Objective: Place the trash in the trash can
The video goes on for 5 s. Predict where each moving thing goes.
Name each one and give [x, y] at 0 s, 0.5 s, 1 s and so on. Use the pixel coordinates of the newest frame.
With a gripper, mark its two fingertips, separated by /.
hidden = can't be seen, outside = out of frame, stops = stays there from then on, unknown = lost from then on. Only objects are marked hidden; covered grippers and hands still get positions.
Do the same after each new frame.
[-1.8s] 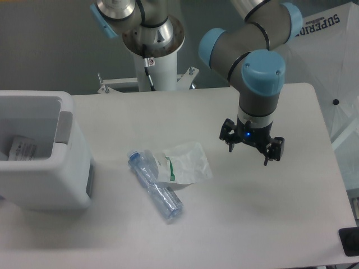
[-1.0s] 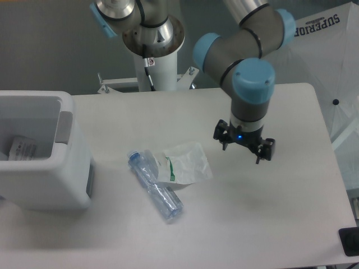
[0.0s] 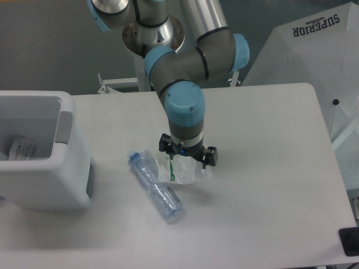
white plastic bag with green stripe: [183, 164] [183, 164] [184, 165] [184, 166] [183, 174] [179, 181] [174, 187] [156, 179] [112, 152] [58, 126] [20, 102]
gripper: [207, 163]/[177, 156] [189, 164]/[160, 158] [180, 166]/[152, 159] [175, 167]/[155, 162] [165, 165]/[165, 165] [168, 165]/[168, 165] [179, 158]/[179, 158] [168, 146]/[168, 146] [129, 107]/[129, 107] [72, 85]/[72, 85] [36, 71]/[36, 71]

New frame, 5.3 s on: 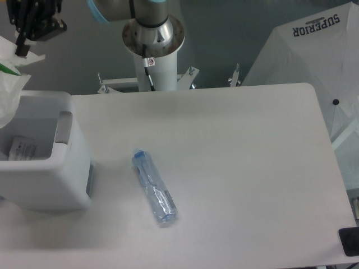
white plastic bag with green stripe: [8, 81] [22, 108] [31, 133] [29, 151] stops
gripper: [25, 57]/[25, 57] [33, 72]/[33, 72] [54, 90]/[23, 65] [112, 124]/[76, 104] [177, 163]/[139, 155] [190, 181]/[156, 181] [182, 192]/[151, 195] [184, 197]/[154, 204] [181, 198]/[152, 205] [182, 199]/[153, 206] [176, 202]/[158, 206]

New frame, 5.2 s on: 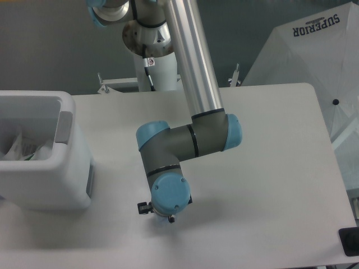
clear blue plastic bottle: [158, 186] [161, 196] [158, 204] [125, 177] [76, 142] [13, 125] [14, 133] [24, 148] hidden hidden hidden
gripper: [176, 202]/[158, 206] [180, 214]/[159, 219] [180, 219]/[154, 223] [154, 190]/[120, 187] [99, 162]/[59, 149] [24, 144]/outside [8, 146]/outside [14, 146]/outside [36, 148]/outside [160, 163]/[117, 153] [228, 169]/[190, 166]

